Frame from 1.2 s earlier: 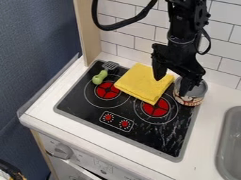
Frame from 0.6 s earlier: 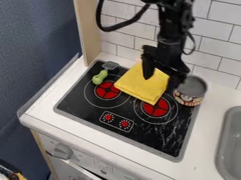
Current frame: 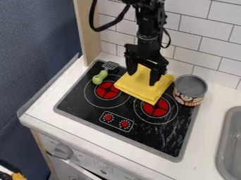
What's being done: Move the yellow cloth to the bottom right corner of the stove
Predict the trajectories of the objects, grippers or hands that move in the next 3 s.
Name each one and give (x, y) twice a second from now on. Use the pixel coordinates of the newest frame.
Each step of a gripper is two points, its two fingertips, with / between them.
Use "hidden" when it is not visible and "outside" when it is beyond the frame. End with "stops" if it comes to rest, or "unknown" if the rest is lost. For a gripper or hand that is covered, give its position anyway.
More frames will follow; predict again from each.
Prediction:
yellow cloth: (145, 83) (145, 83) (138, 91) (133, 101) (138, 111) (153, 123) (168, 137)
black robot gripper: (131, 75)/(151, 85) (130, 83)/(150, 93) (123, 93)/(143, 103) (118, 104)/(140, 114) (122, 114)/(146, 126) (137, 125)/(161, 139) (153, 137)/(178, 155)

